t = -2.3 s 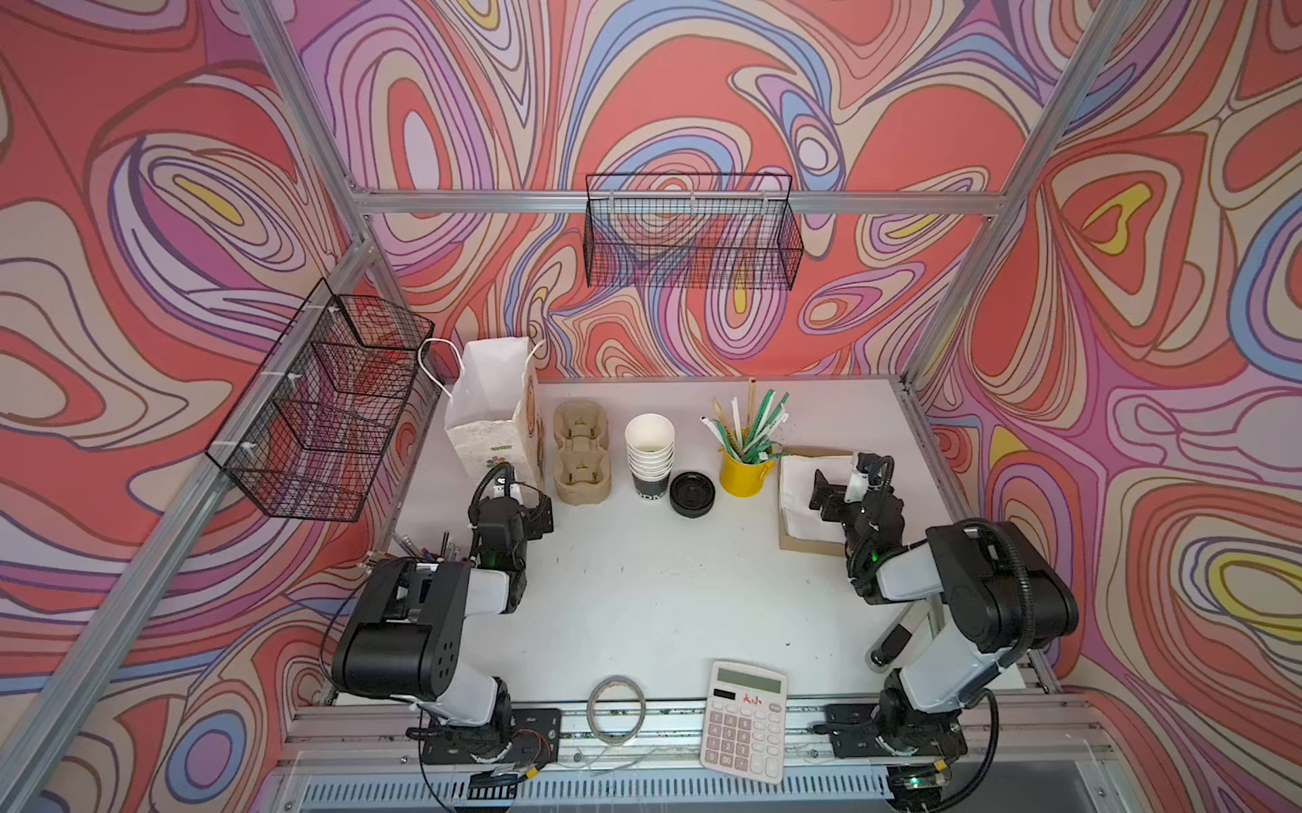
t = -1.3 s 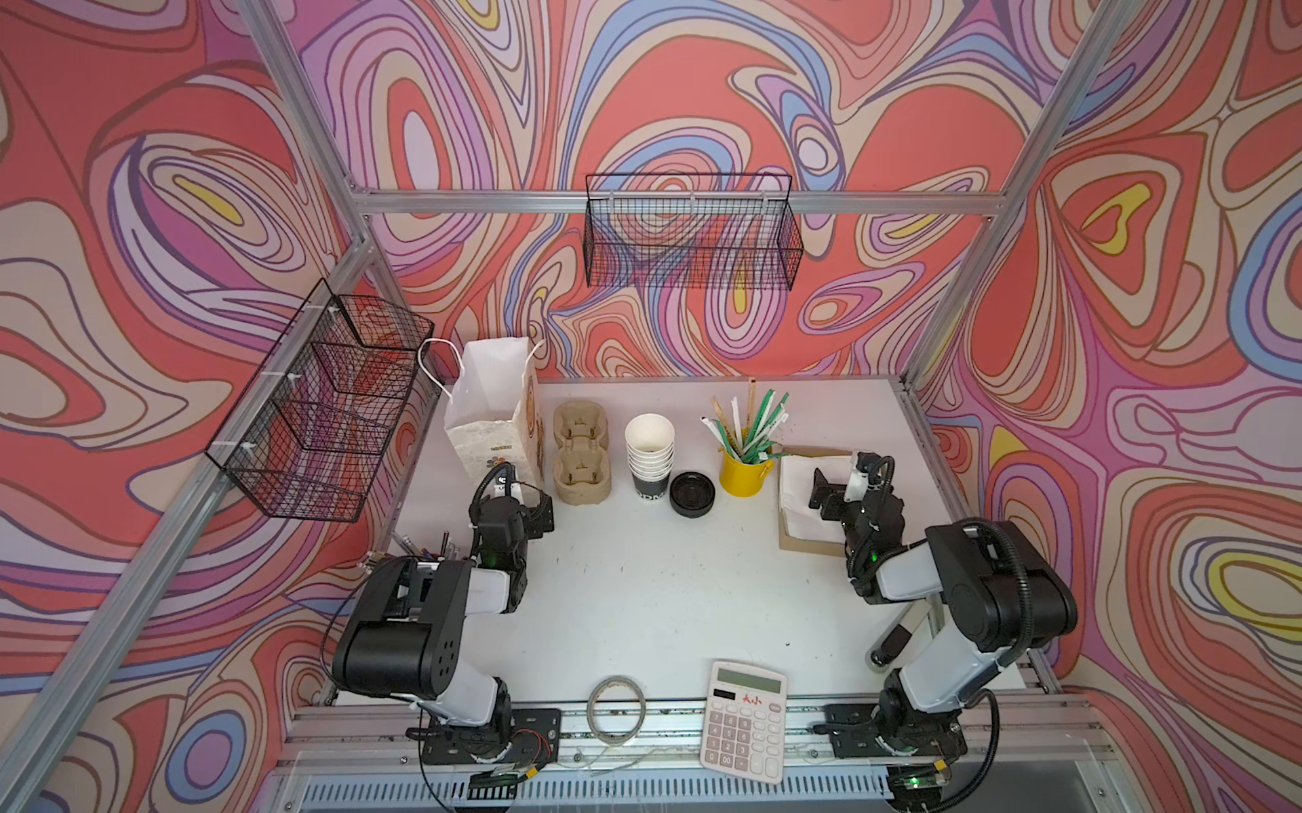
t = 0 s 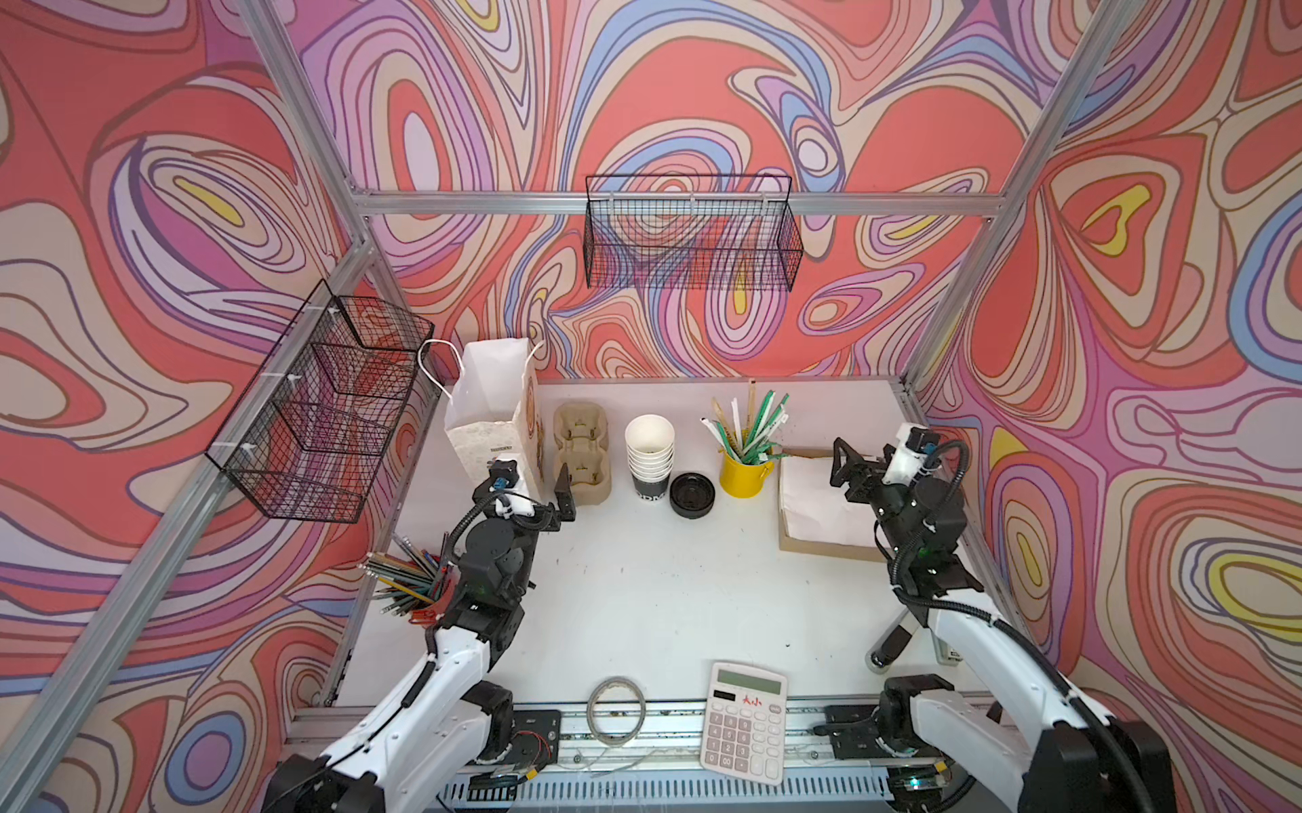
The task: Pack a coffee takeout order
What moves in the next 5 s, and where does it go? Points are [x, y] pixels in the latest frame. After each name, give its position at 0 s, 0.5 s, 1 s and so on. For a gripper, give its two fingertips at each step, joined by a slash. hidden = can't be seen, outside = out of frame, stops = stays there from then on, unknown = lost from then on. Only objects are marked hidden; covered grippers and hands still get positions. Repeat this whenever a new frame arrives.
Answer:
white paper cup: [649, 443] [649, 443] [649, 443] [649, 443] [650, 444] [652, 445] [655, 447] [652, 445] [648, 442] [647, 428] [647, 416]
robot's left gripper: [508, 463]/[565, 465] [554, 430]/[600, 426] [615, 464]/[665, 460] [614, 440]/[658, 432] [616, 444]/[643, 437] [622, 445]/[637, 440] [629, 443]/[633, 442] [623, 437]/[625, 437] [622, 438]/[623, 437] [622, 421]/[623, 421] [618, 402]/[619, 401]
robot's right gripper: [836, 439]/[882, 446] [799, 417]/[830, 426] [753, 433]/[793, 440] [686, 441]/[727, 439] [672, 459]/[699, 463] [674, 462]/[693, 466] [679, 460]/[695, 464] [672, 455]/[687, 459] [668, 458]/[683, 462] [670, 451]/[686, 456] [670, 437]/[697, 445]

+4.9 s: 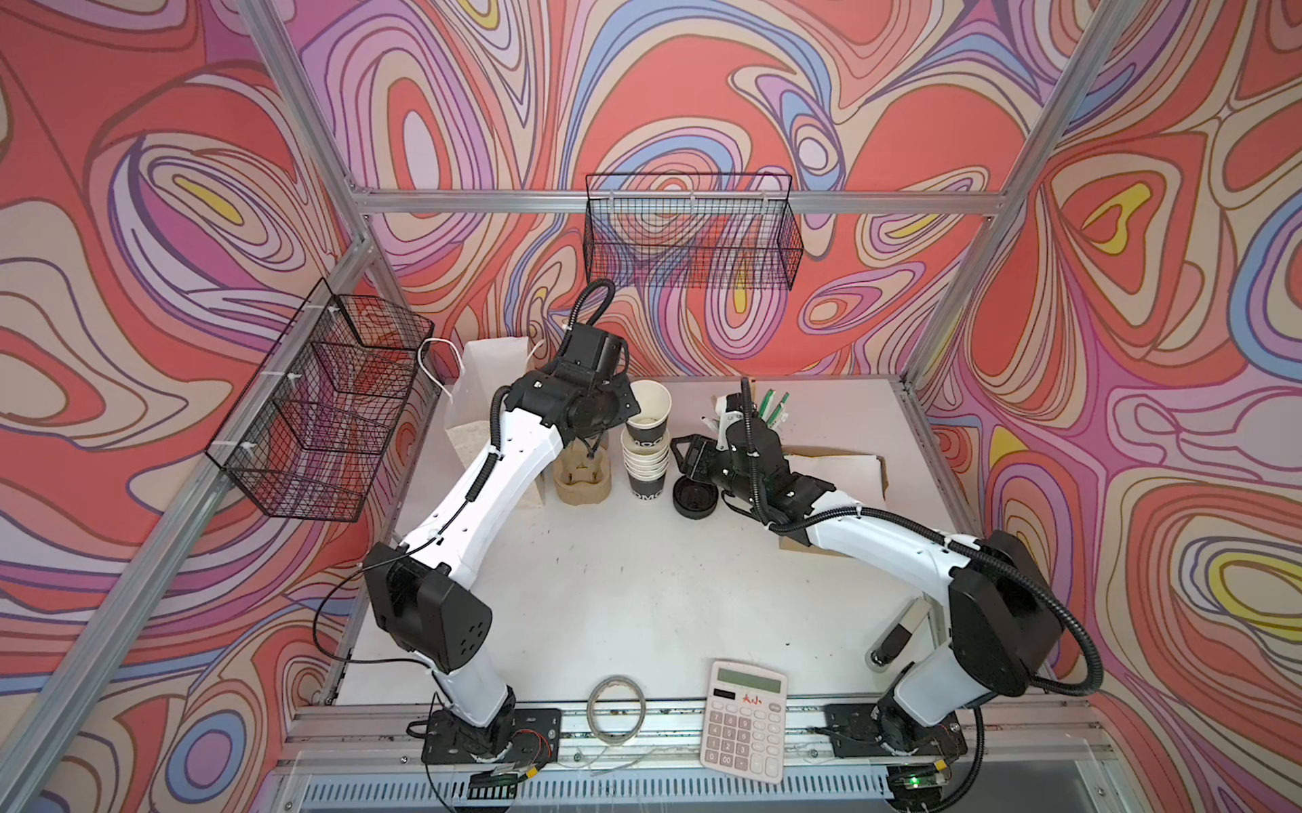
white paper cup: [647, 411] [645, 439] [644, 468] [647, 519] [656, 552] [661, 563] [665, 559] [657, 559] [645, 563] stops
robot's left gripper: [620, 406]/[621, 406] [609, 397]/[610, 397] [602, 443]/[604, 442] [620, 517]/[622, 517] [629, 544]/[630, 544] [638, 551]/[639, 551] [640, 549]/[641, 549] [632, 548]/[635, 548] [621, 551]/[634, 550] [608, 539]/[652, 533] [638, 503]/[689, 498]
robot's right gripper: [671, 442]/[693, 448] [681, 422]/[719, 427] [696, 459]/[735, 455] [718, 487]/[755, 481] [706, 531]/[741, 524] [703, 532]/[738, 525] [703, 529]/[739, 523] [703, 528]/[740, 522] [699, 528]/[736, 522] [699, 520]/[741, 519] [709, 502]/[745, 508]

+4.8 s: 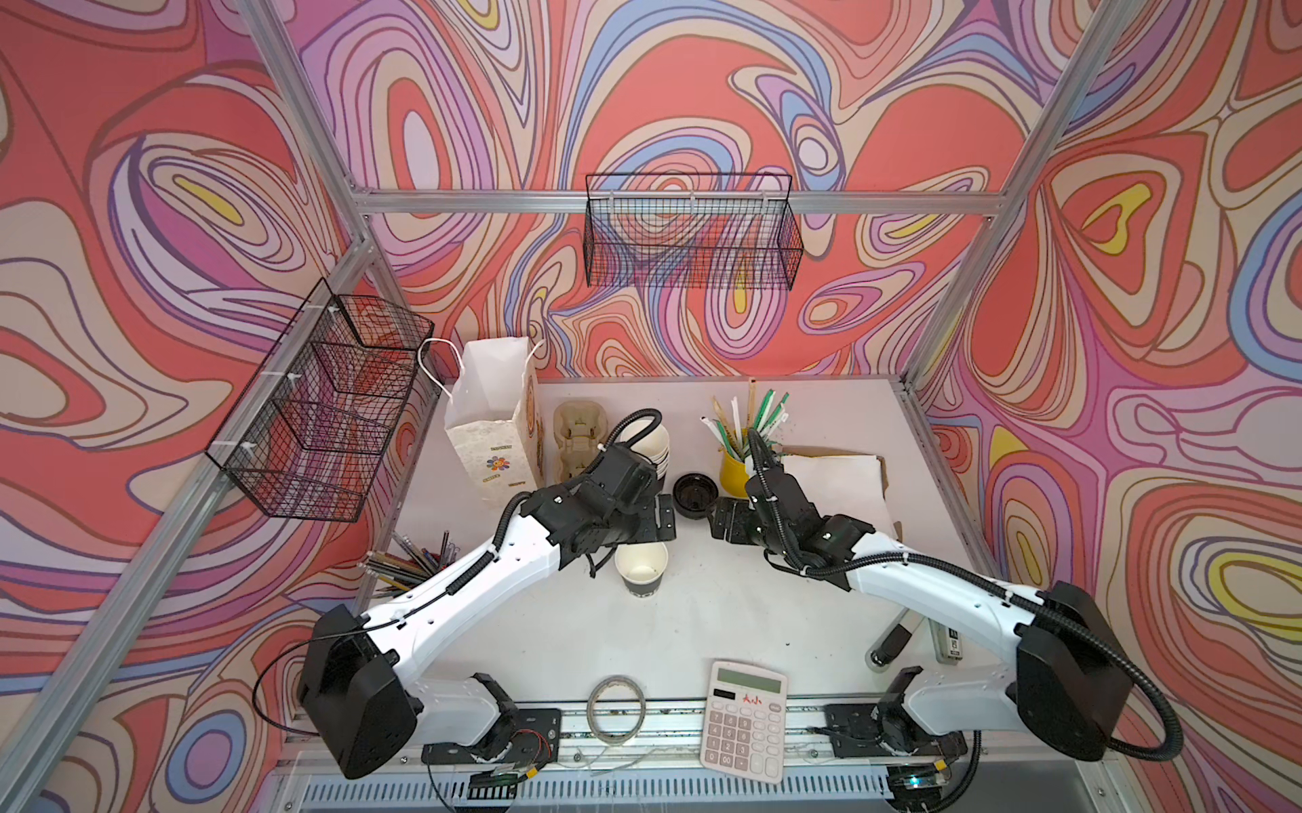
robot's left gripper: [620, 522]/[674, 517] [645, 499]/[695, 495] [647, 498]/[697, 493] [642, 496]/[692, 490] [639, 501]/[688, 496] [644, 503]/[686, 499] [653, 506]/[692, 501] [665, 511]/[694, 507] [666, 513]/[696, 508] [667, 514]/[695, 509] [682, 506]/[699, 501]
robot's right gripper: [707, 510]/[747, 514] [705, 499]/[736, 506] [700, 496]/[722, 501] stops

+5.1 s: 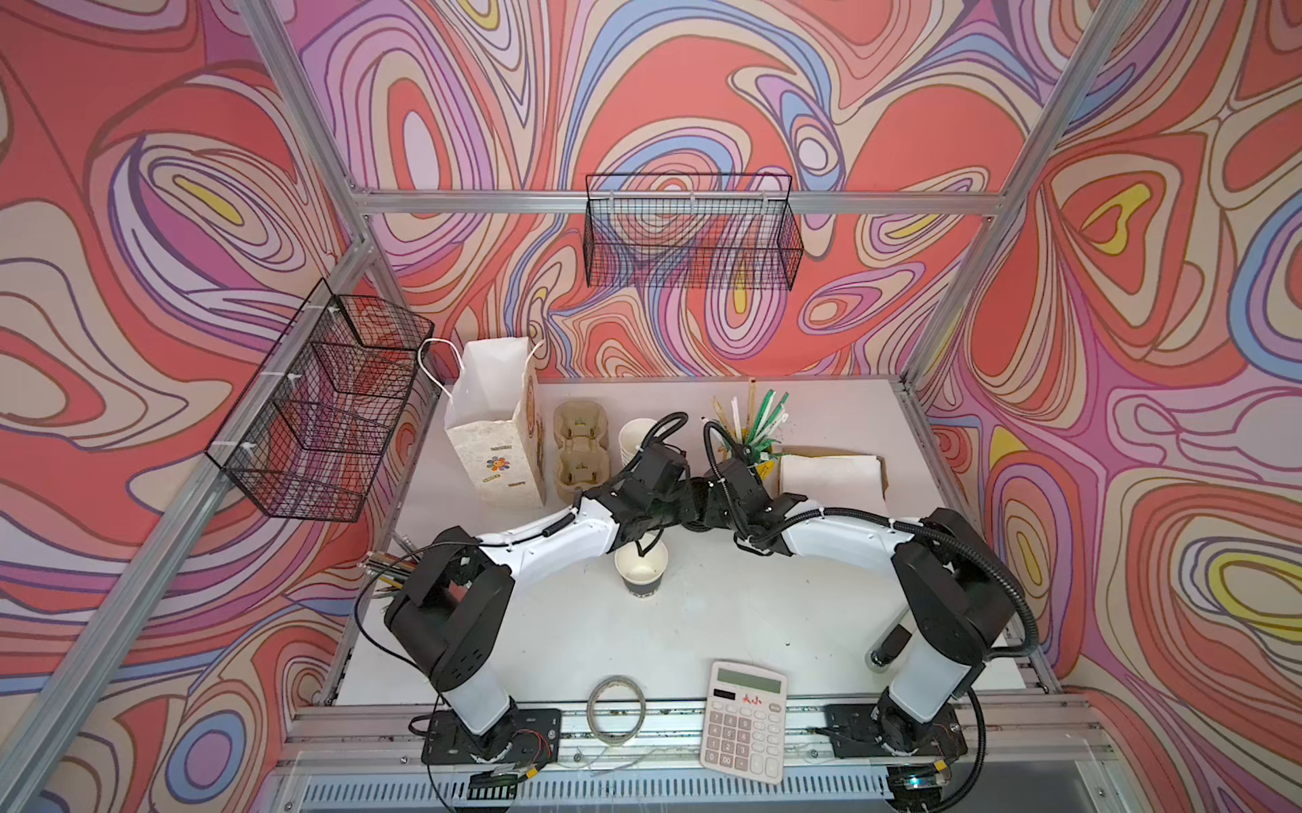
robot's left gripper: [681, 504]/[699, 500] [678, 504]/[700, 497] [684, 502]/[703, 496] [678, 510]/[697, 505] [684, 511]/[690, 509] [687, 511]/[692, 509] [686, 508]/[690, 507] [687, 494]/[691, 493] [671, 484]/[676, 485] [657, 486]/[662, 488] [661, 485]/[665, 488]
robot's right gripper: [718, 502]/[721, 502] [718, 502]/[721, 503] [717, 504]/[720, 504] [717, 503]/[720, 503] [717, 504]/[721, 505] [715, 500]/[727, 502] [712, 496]/[731, 500] [708, 470]/[751, 471] [704, 456]/[746, 439] [698, 479]/[728, 449] [703, 487]/[715, 468]

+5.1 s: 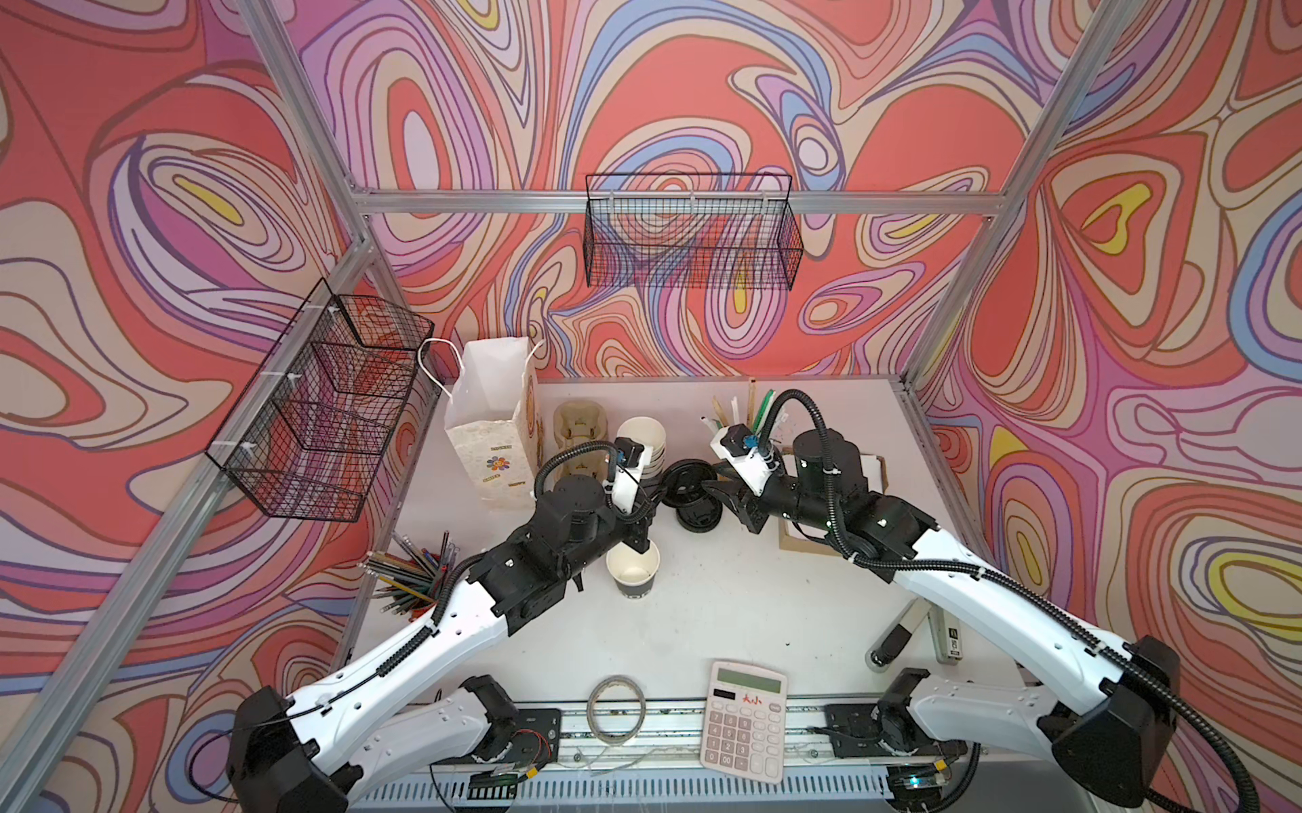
black plastic lid: [688, 482] [691, 473] [697, 461] [700, 451] [690, 449] [685, 461] [682, 470] [684, 476] [681, 477] stops
robot's left gripper: [661, 485]/[666, 488] [665, 486]/[669, 489] [658, 483]/[683, 495] [646, 484]/[675, 475] [652, 494]/[658, 456] [660, 489]/[654, 456] [657, 477]/[655, 468] [659, 481]/[658, 476] [656, 483]/[655, 478] [653, 477]/[652, 472] [647, 475]/[647, 471]
robot's right gripper: [703, 485]/[712, 471] [707, 474]/[708, 472] [711, 462]/[713, 460] [722, 441]/[724, 439] [710, 442]/[712, 440] [696, 462]/[697, 459] [696, 466]/[698, 465] [700, 478]/[701, 476] [690, 494]/[701, 481] [681, 503]/[699, 477] [667, 492]/[706, 451]

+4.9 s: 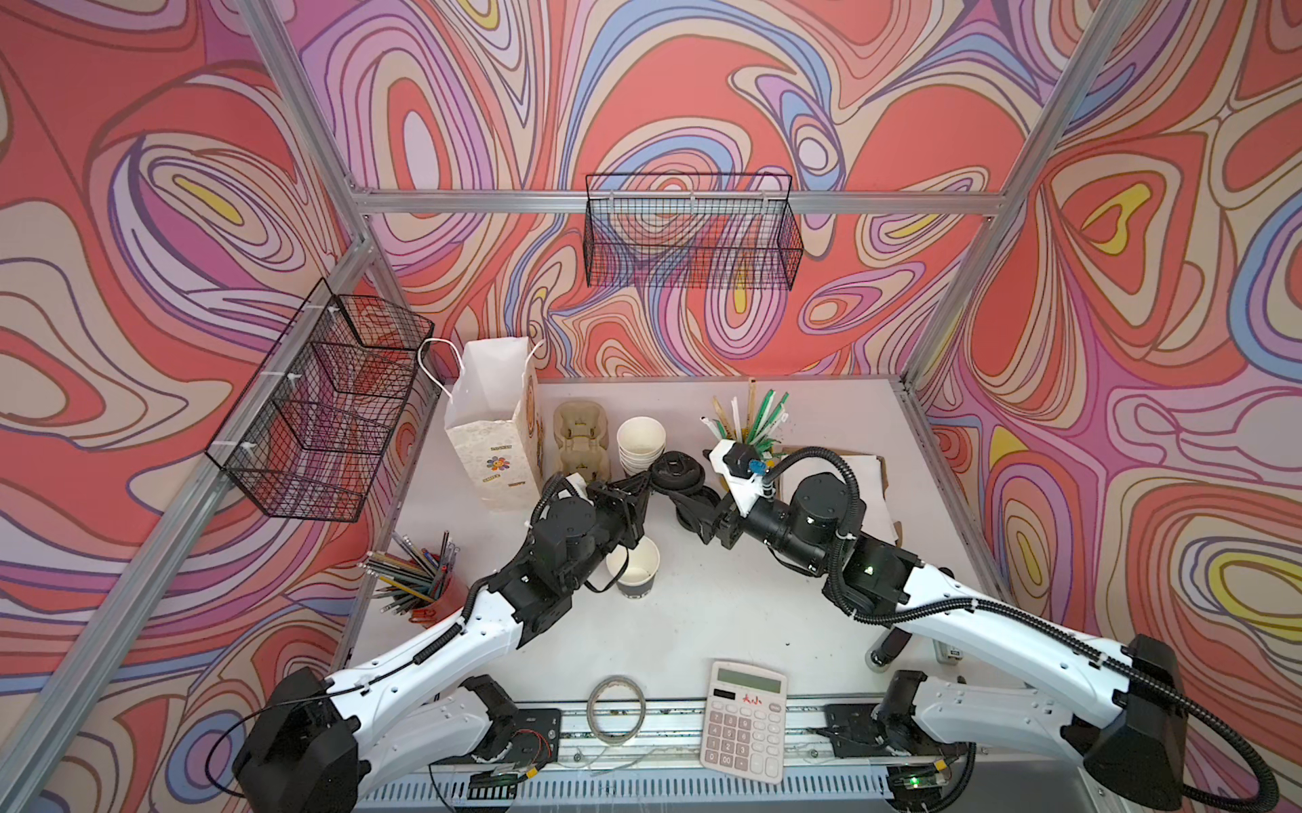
black plastic lid: [675, 472] [662, 464] [653, 465] [650, 470] [646, 475] [647, 469] [650, 459] [651, 452] [651, 451] [653, 461] [655, 470]
robot's left gripper: [649, 477]/[648, 473] [639, 466]/[638, 462] [626, 471]/[626, 467] [624, 474]/[624, 470] [616, 480]/[616, 476] [619, 467]/[618, 464] [622, 461]/[621, 458] [625, 456]/[623, 453] [625, 454]/[624, 451] [628, 463]/[628, 460] [626, 481]/[627, 450]
robot's right gripper: [669, 495]/[702, 456] [659, 461]/[705, 436] [669, 438]/[717, 431] [669, 458]/[716, 456] [679, 454]/[700, 460] [678, 460]/[689, 465] [678, 453]/[683, 456] [676, 447]/[680, 451] [676, 450]/[678, 452] [680, 460]/[680, 460] [681, 470]/[681, 470]

